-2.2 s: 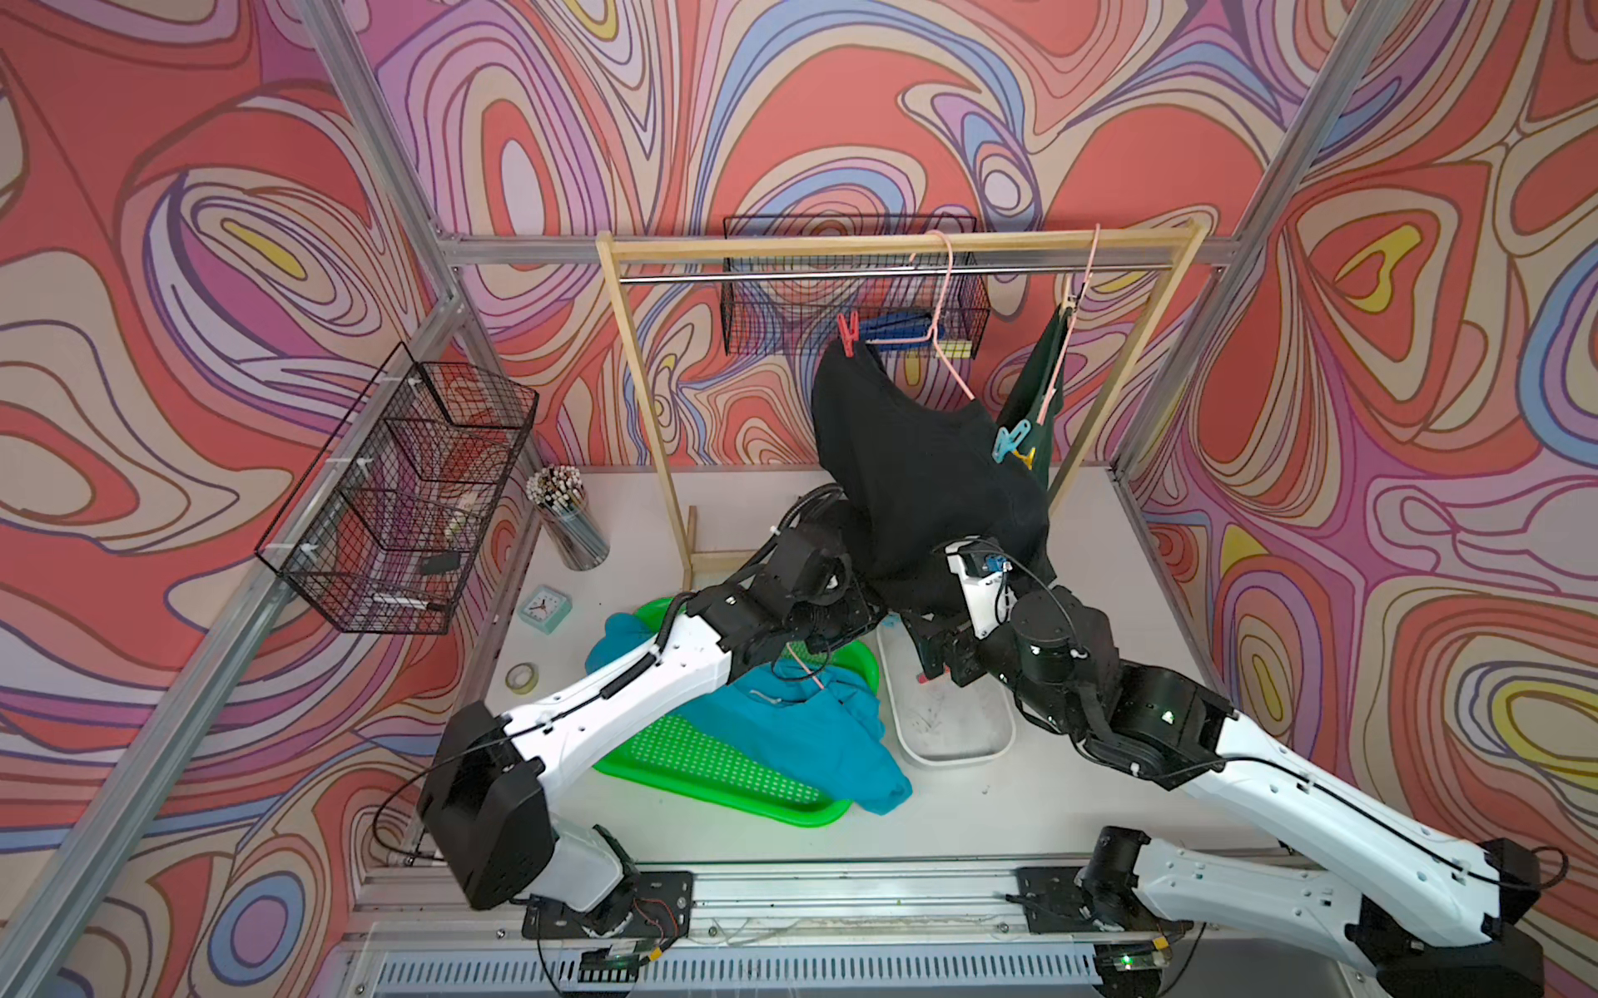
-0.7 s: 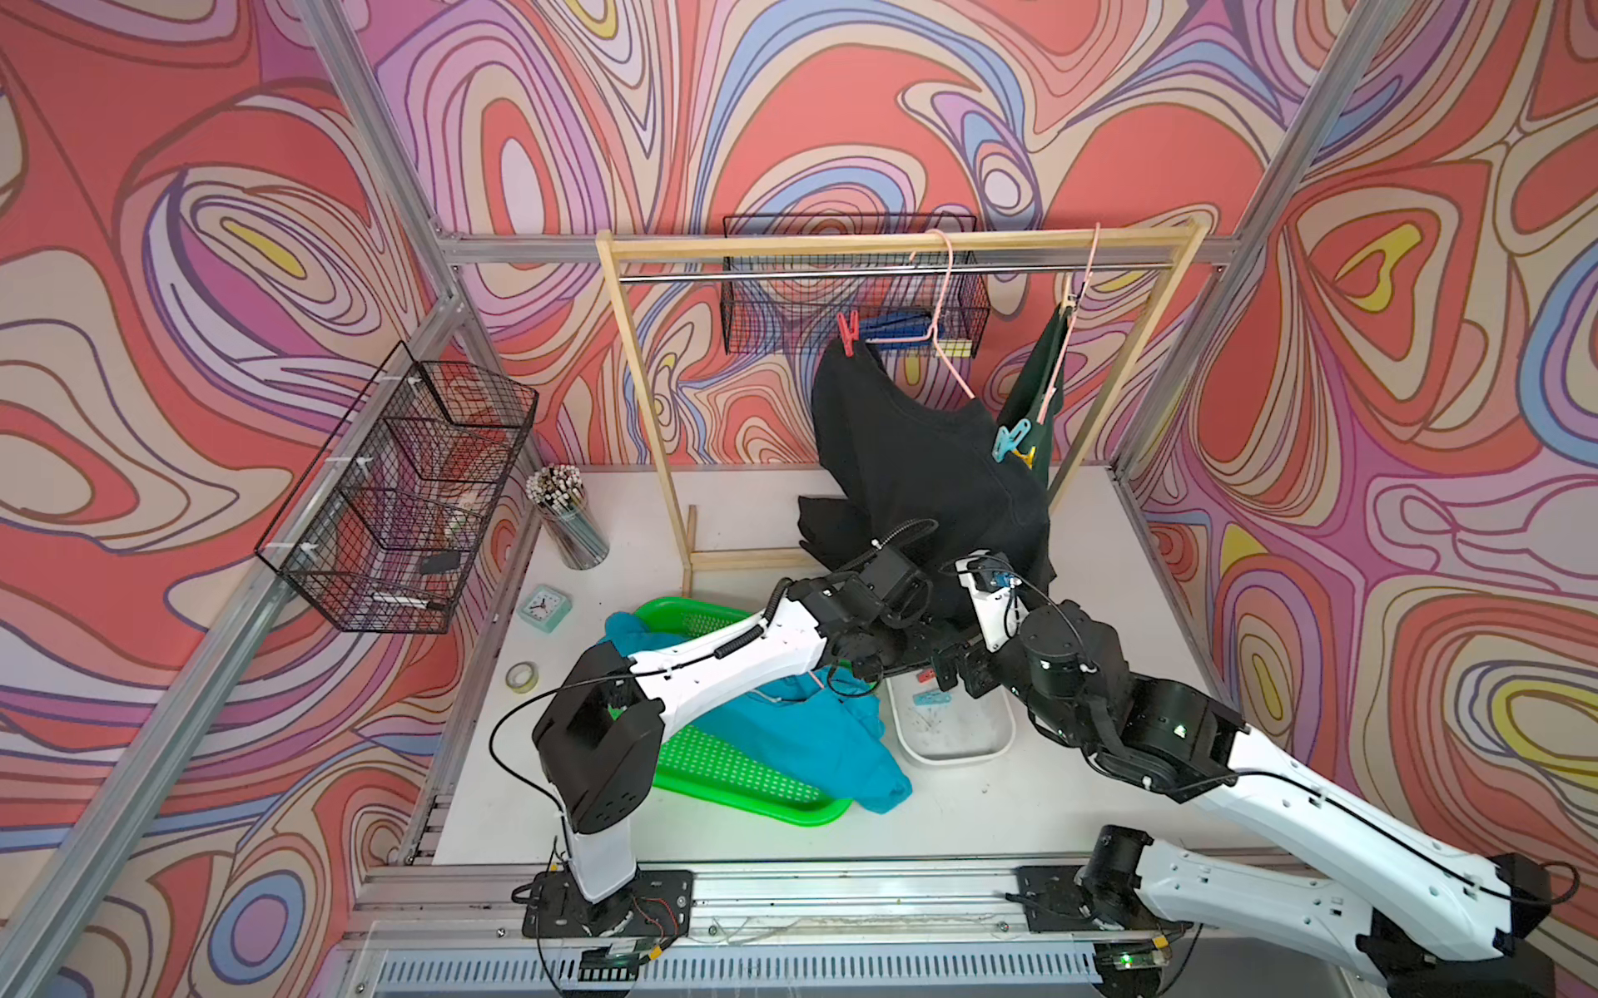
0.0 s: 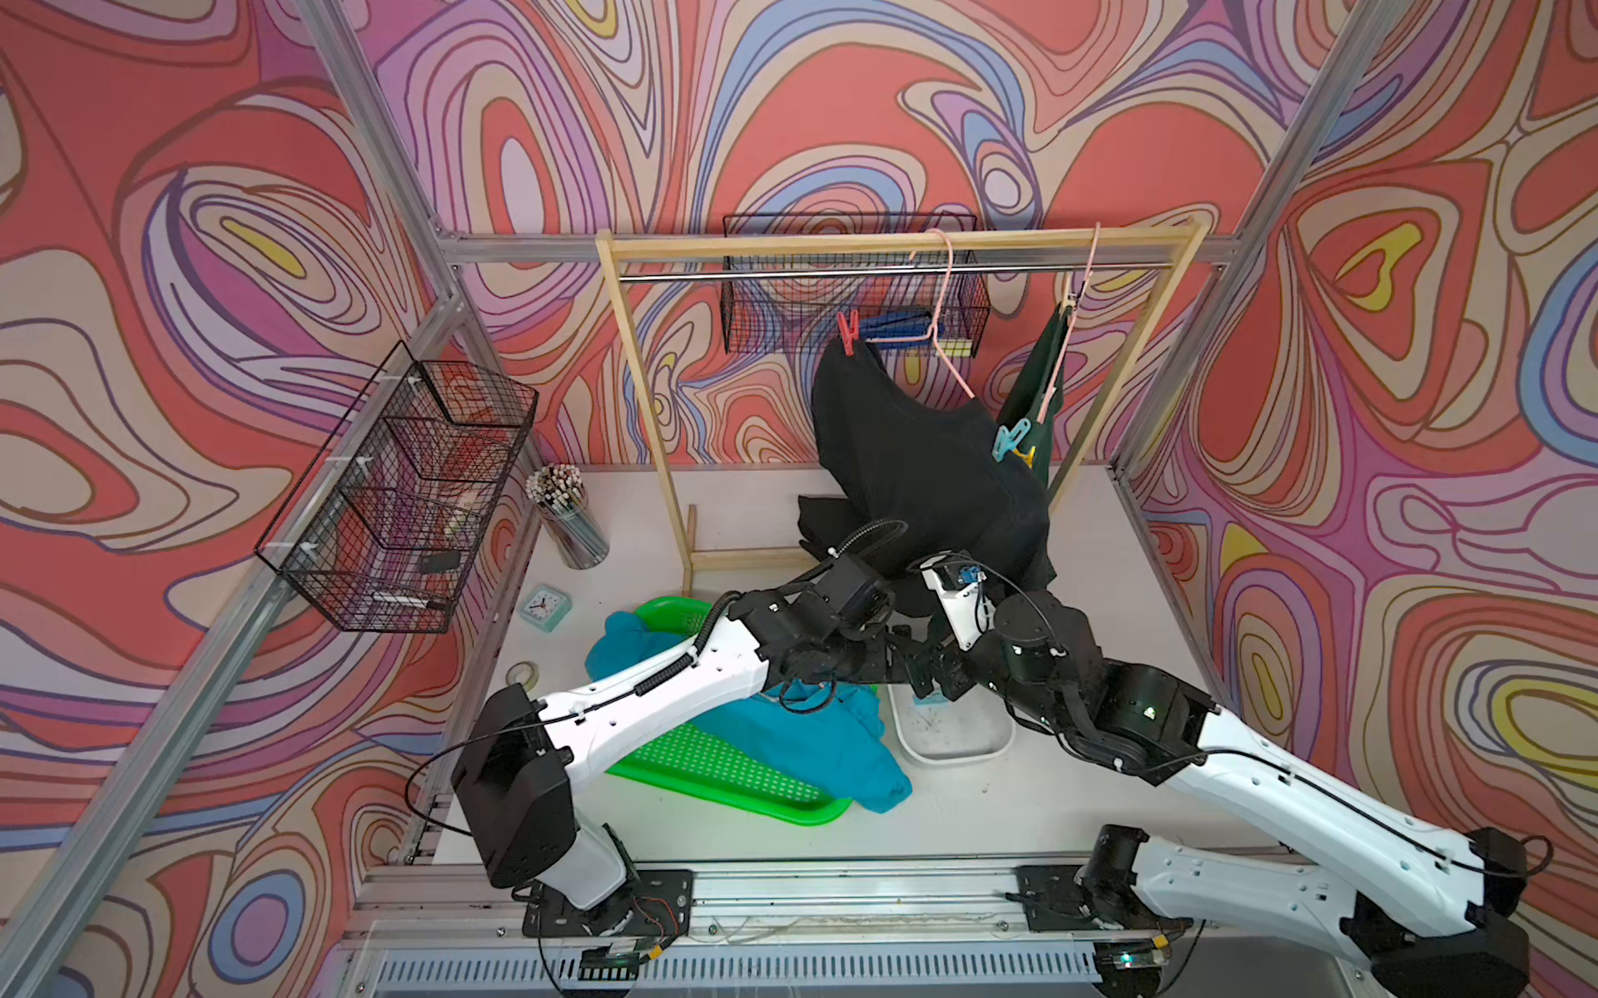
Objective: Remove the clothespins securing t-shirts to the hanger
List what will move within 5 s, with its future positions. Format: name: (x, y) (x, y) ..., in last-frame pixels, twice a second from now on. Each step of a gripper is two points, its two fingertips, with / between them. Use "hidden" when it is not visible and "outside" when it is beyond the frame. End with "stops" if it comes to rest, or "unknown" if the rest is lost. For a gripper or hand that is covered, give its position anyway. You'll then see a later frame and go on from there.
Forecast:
teal t-shirt: (769, 711) (769, 711) (769, 711) (769, 711) (769, 711) (774, 711) (787, 702) (799, 691) stops
pink wire hanger: (779, 686) (779, 684) (779, 682) (779, 679) (779, 679) (781, 674) (789, 647) (799, 624) stops
robot's left gripper: (847, 665)/(914, 664) (799, 694)/(866, 699) (763, 693)/(830, 695) (689, 681)/(754, 660) (681, 683)/(741, 654) (683, 684)/(743, 655) (680, 682)/(740, 653) (658, 645)/(722, 614) (612, 643)/(669, 597) (630, 639)/(670, 585) (628, 620)/(658, 562)
robot's right gripper: (886, 637)/(945, 595) (831, 645)/(882, 602) (804, 642)/(849, 608) (784, 648)/(818, 625) (786, 663)/(807, 650) (785, 661)/(792, 657) (794, 639)/(795, 638) (824, 618)/(826, 616) stops

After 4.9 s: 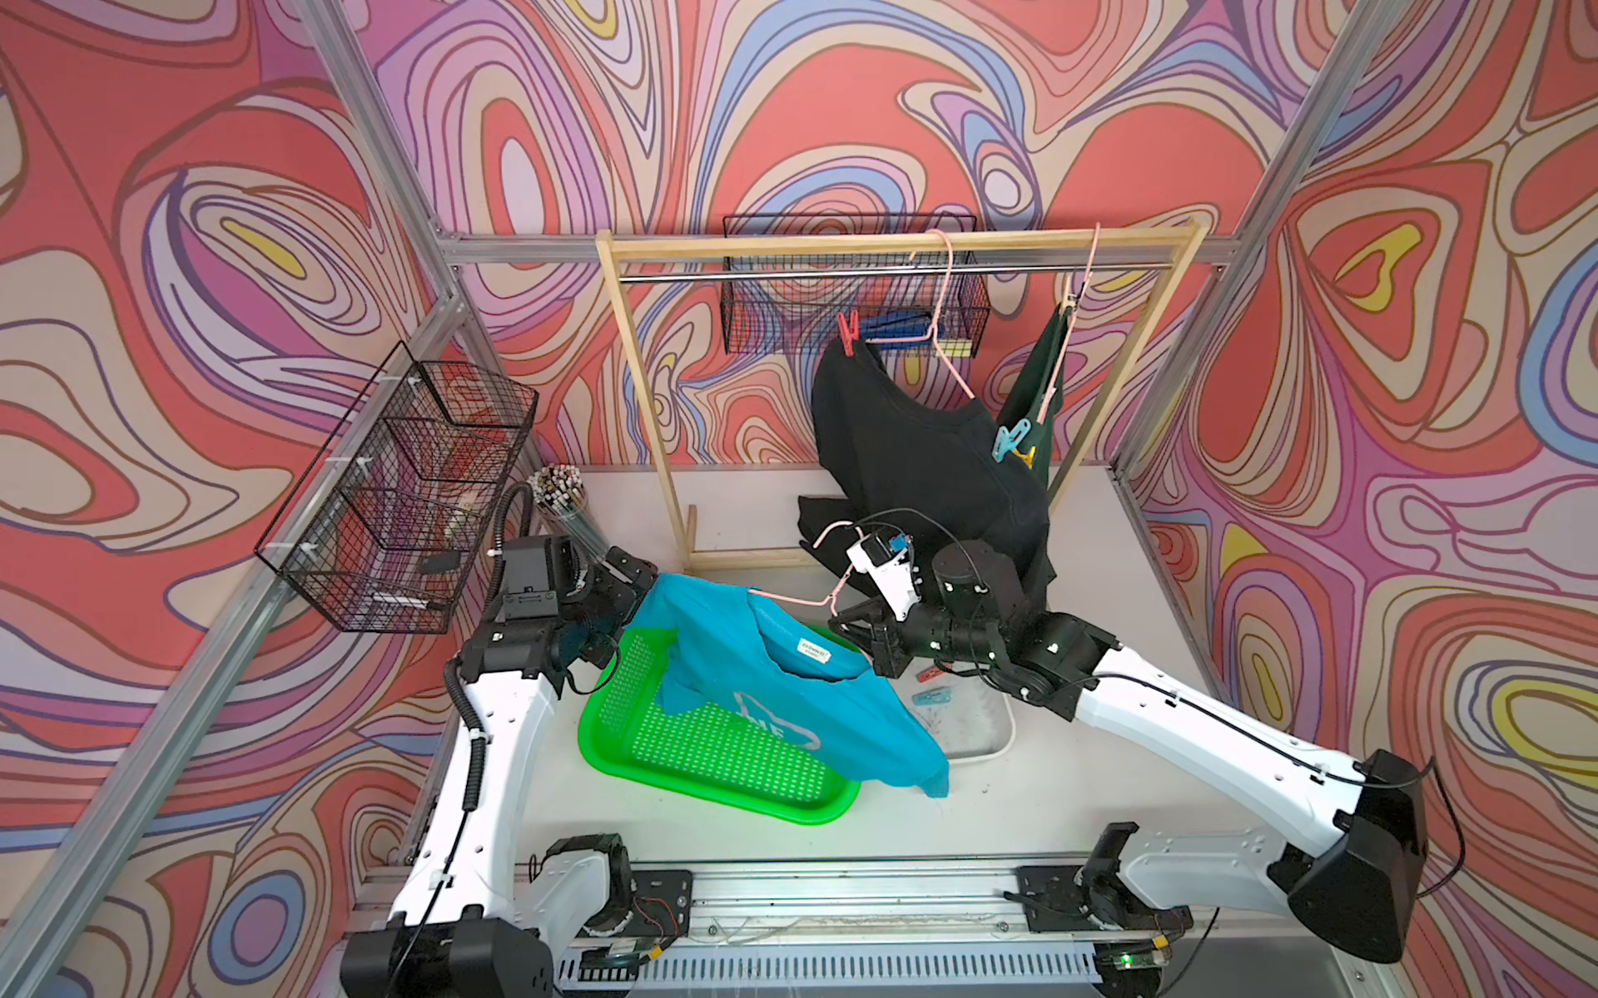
teal t-shirt: (791, 684) (794, 686) (794, 688) (794, 687) (795, 685) (796, 681) (795, 682) (801, 695) (809, 704) (820, 701) (831, 693)
pink wire hanger: (804, 624) (804, 626) (807, 629) (815, 635) (832, 638) (845, 633) (843, 620) (812, 598) (772, 553) (764, 521) (768, 496)
robot's left gripper: (622, 625)/(654, 568) (644, 614)/(666, 563) (656, 588)/(657, 585) (651, 586)/(651, 585) (605, 573)/(606, 572) (584, 582)/(584, 581) (580, 591)/(581, 589) (596, 603)/(597, 601) (641, 614)/(642, 613) (713, 654)/(714, 654) (727, 679)/(740, 670)
robot's right gripper: (831, 624)/(833, 622) (830, 626)/(831, 625) (831, 628)/(833, 626) (840, 638)/(842, 636) (865, 641)/(866, 639) (887, 637)/(889, 635) (895, 628)/(897, 626) (857, 605)/(859, 603) (813, 561)/(815, 559) (805, 521)/(807, 519) (813, 505)/(816, 503)

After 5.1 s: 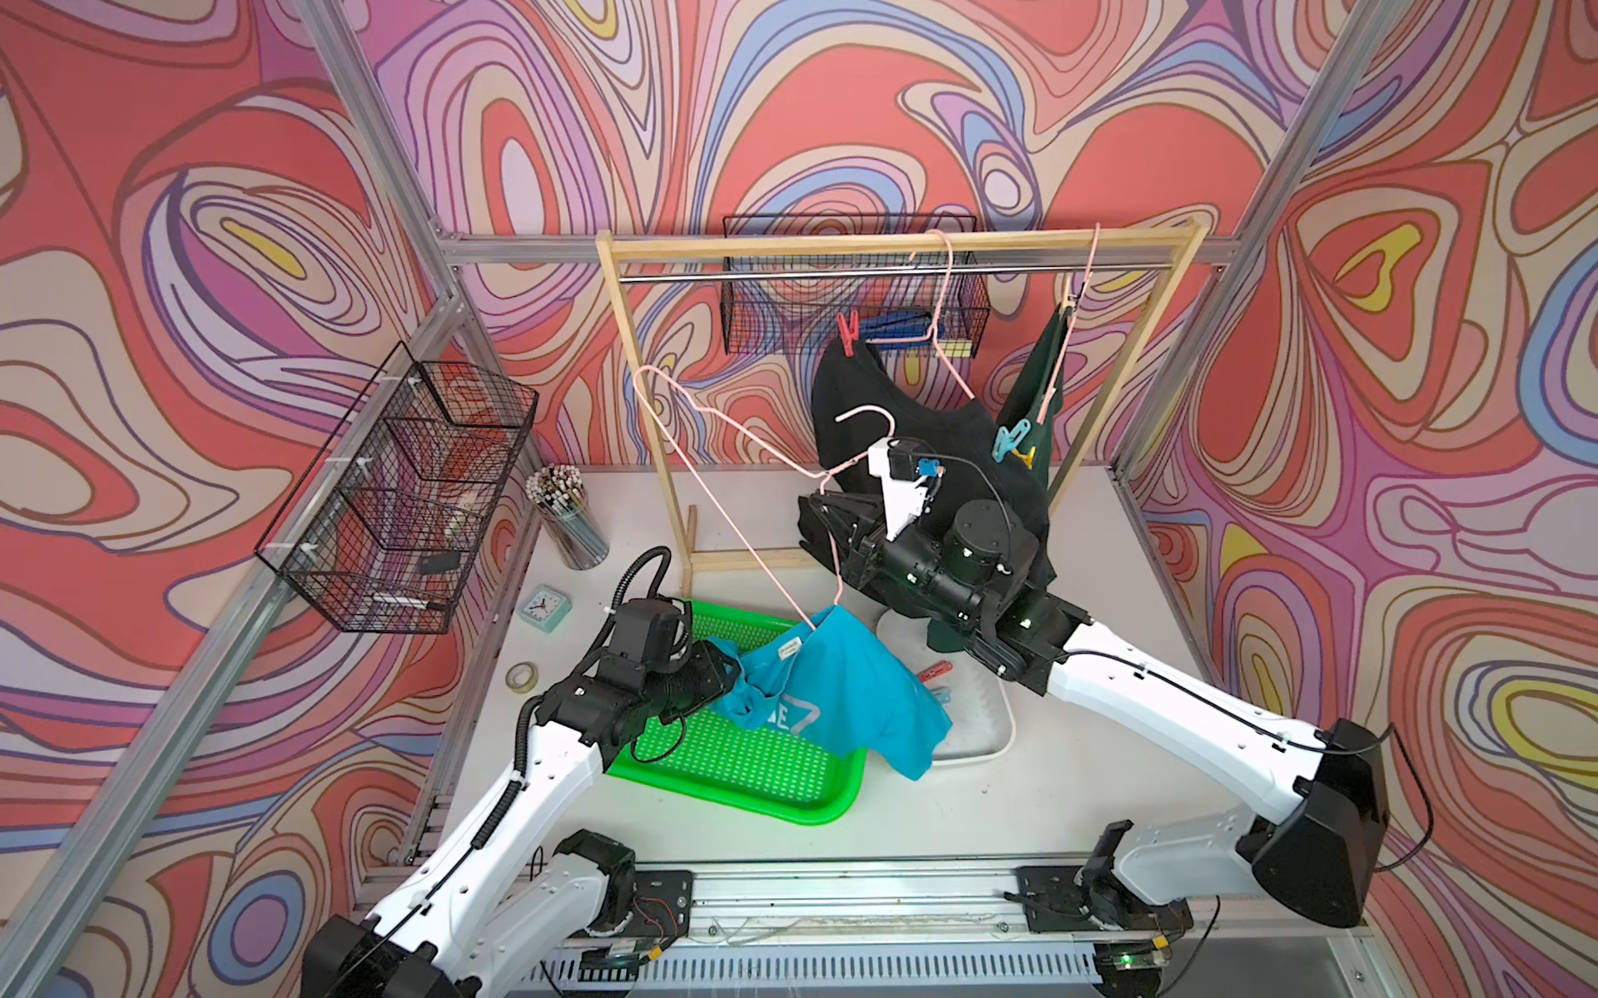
teal t-shirt: (834, 691) (828, 700) (823, 706) (822, 707) (822, 710) (808, 708) (791, 705) (775, 711) (763, 721) stops
pink wire hanger: (769, 489) (763, 475) (774, 463) (815, 473) (862, 516) (874, 535) (878, 548) (872, 562) (862, 570) (853, 551) (837, 529)
robot's left gripper: (721, 678)/(740, 666) (715, 685)/(766, 657) (744, 688)/(798, 664) (733, 665)/(789, 642) (792, 669)/(843, 654) (816, 663)/(818, 663) (741, 646)/(743, 646) (679, 711)/(732, 698) (665, 689)/(734, 673) (692, 667)/(755, 651) (789, 655)/(842, 643)
robot's right gripper: (813, 497)/(815, 496) (801, 488)/(803, 486) (805, 476)/(807, 474) (863, 484)/(865, 483) (897, 520)/(900, 519) (911, 530)/(915, 529) (914, 549)/(917, 547) (900, 563)/(903, 561) (885, 564)/(888, 562) (874, 545)/(877, 544) (854, 521)/(857, 521)

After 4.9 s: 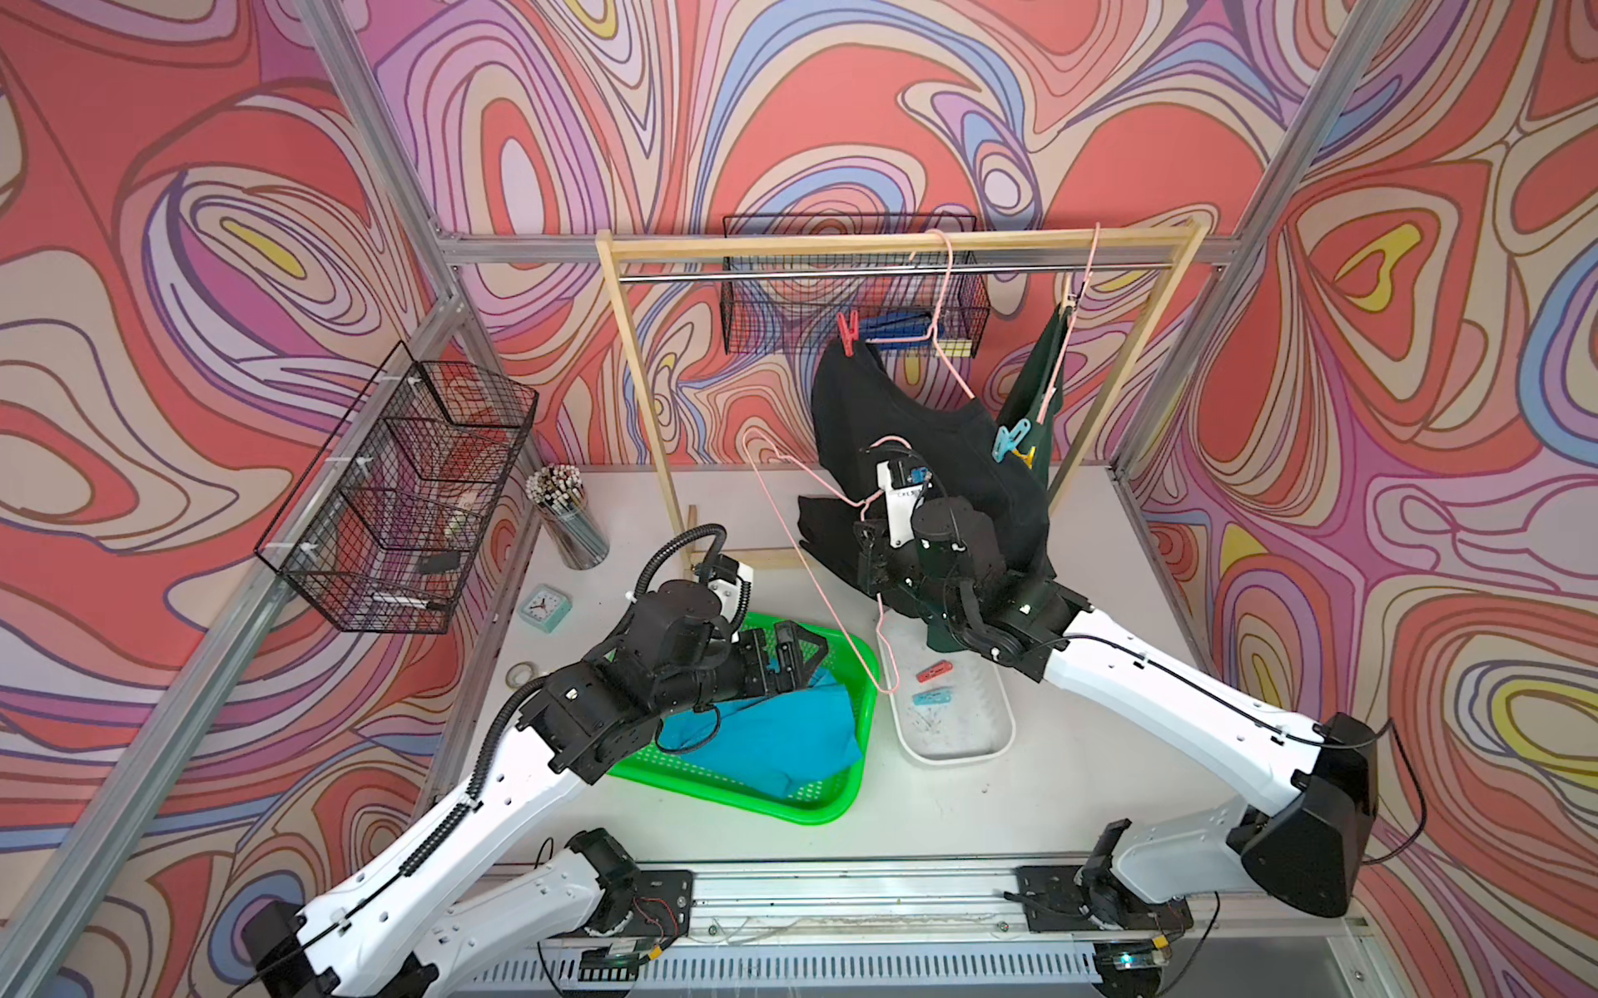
pink wire hanger: (839, 531) (831, 519) (831, 519) (821, 513) (803, 501) (781, 466) (778, 414) (776, 371) (757, 351) (749, 361) (742, 369)
robot's left gripper: (771, 657)/(827, 646) (851, 663)/(885, 656) (873, 650)/(892, 646) (893, 643)/(895, 642) (884, 635)/(887, 634) (856, 611)/(858, 610) (864, 549)/(865, 548) (854, 503)/(855, 502) (831, 455)/(831, 454) (818, 469)/(819, 467) (813, 477)/(819, 468)
robot's right gripper: (858, 526)/(861, 525) (849, 513)/(852, 513) (849, 514)/(851, 513) (849, 512)/(851, 512) (846, 517)/(883, 508) (869, 536)/(927, 516) (883, 558)/(948, 533) stops

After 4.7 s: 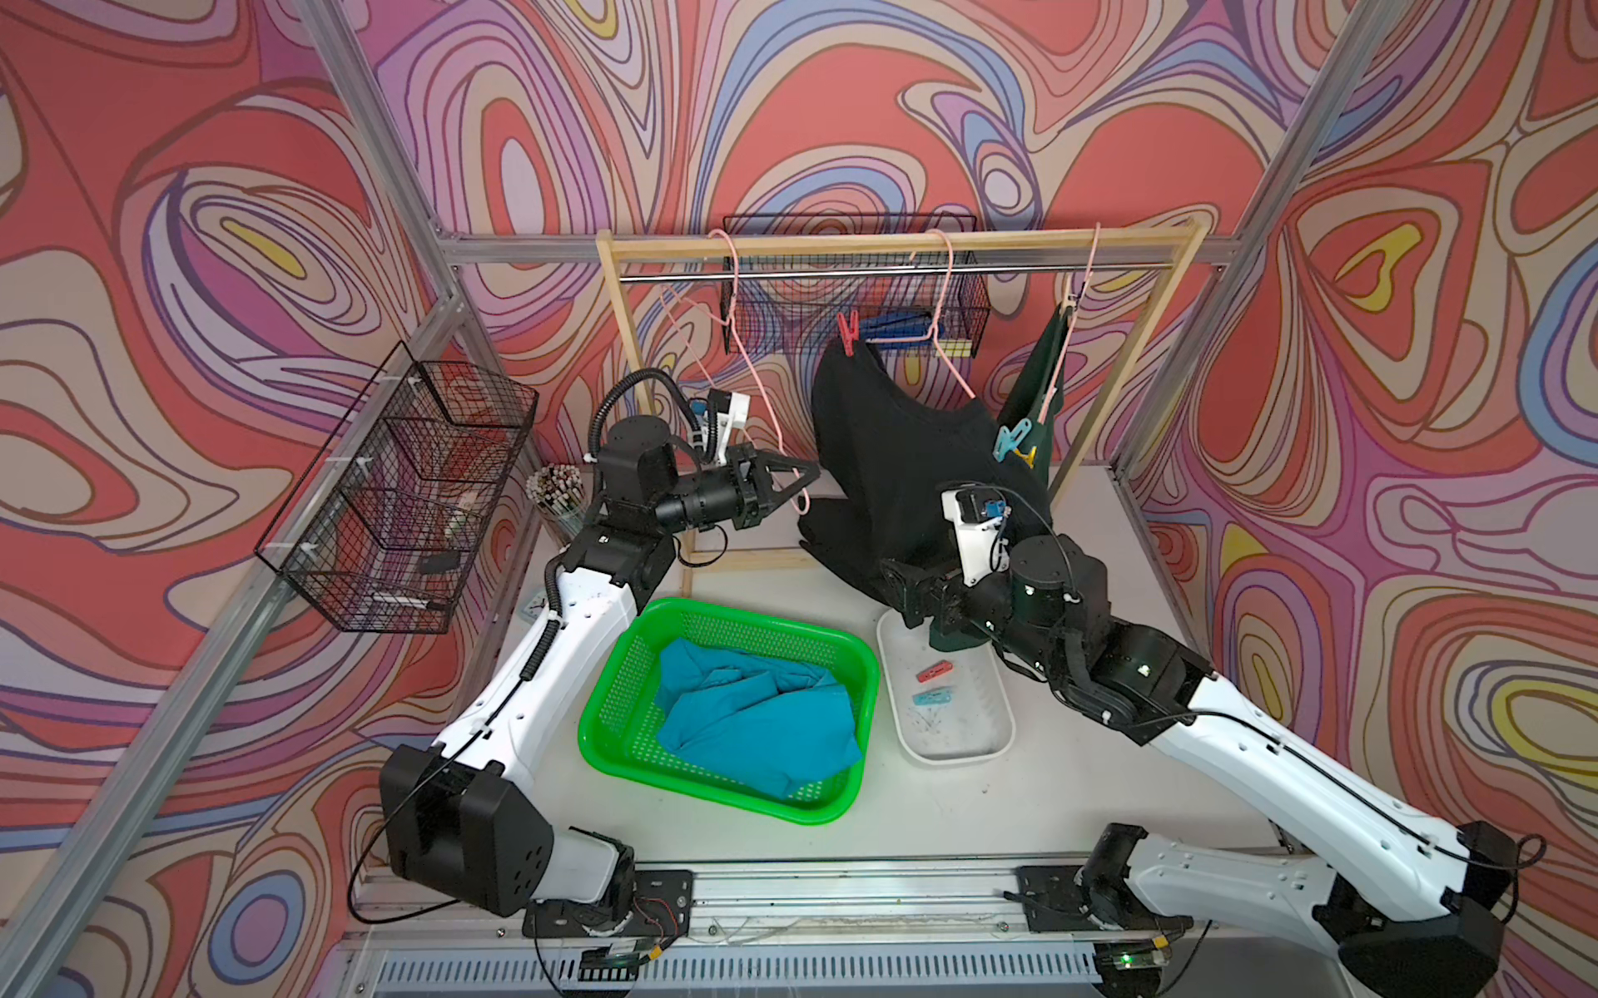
robot's left gripper: (818, 473)/(819, 472) (809, 480)/(821, 465) (793, 491)/(818, 469) (751, 502)/(792, 488) (732, 554)/(780, 546) (735, 625)/(783, 619) (743, 642)/(789, 639) stops
robot's right gripper: (884, 563)/(949, 536) (885, 566)/(949, 537) (881, 585)/(938, 547) (904, 561)/(960, 518) (913, 487)/(985, 456) (950, 465)/(1028, 454) (975, 446)/(1050, 442) (987, 479)/(1051, 477) (994, 484)/(1022, 484) (970, 476)/(984, 476) (958, 468)/(965, 468)

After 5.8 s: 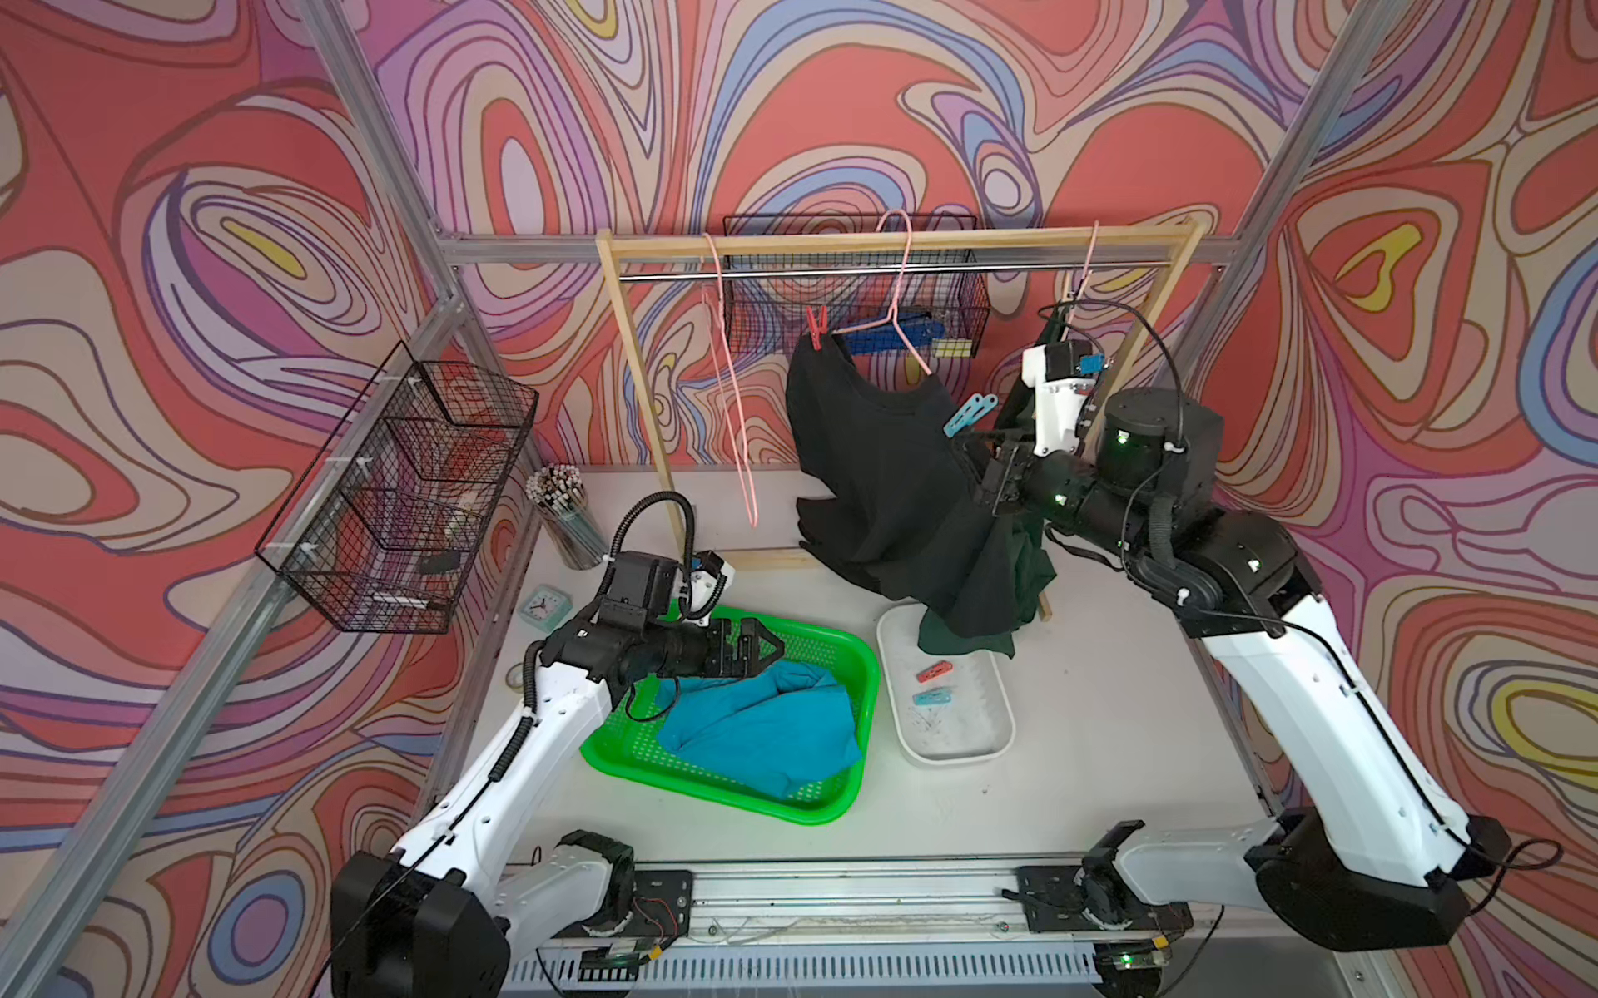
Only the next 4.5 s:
black t-shirt: (906, 484) (886, 451) (893, 452) (895, 474) (915, 472) (935, 469) (924, 416) (906, 351) (896, 334) (894, 344)
pink wire hanger: (891, 347) (886, 300) (897, 299) (906, 315) (941, 293) (977, 271) (974, 179) (963, 69) (963, 42) (964, 42)
red clothespin: (816, 327) (799, 284) (797, 278) (791, 286) (800, 242) (810, 198) hidden hidden hidden hidden
light blue clothespin: (969, 414) (978, 376) (1000, 379) (1029, 410) (1091, 412) (1154, 414) (1181, 353) (1199, 277) (1216, 262) (1223, 267)
robot's left gripper: (734, 651)/(783, 649) (730, 652)/(780, 650) (725, 654)/(776, 650) (721, 654)/(773, 650) (709, 650)/(765, 646) (703, 648)/(760, 643) (700, 647)/(757, 640) (695, 646)/(753, 637) stops
robot's right gripper: (956, 438)/(959, 438) (961, 396)/(964, 396) (987, 399)/(989, 399) (1009, 443)/(1012, 442) (1075, 453)/(1077, 451) (1117, 448)/(1118, 445) (1138, 390)/(1139, 387) (1146, 312)/(1147, 309) (1161, 292)/(1161, 289) (1141, 317)/(1141, 314)

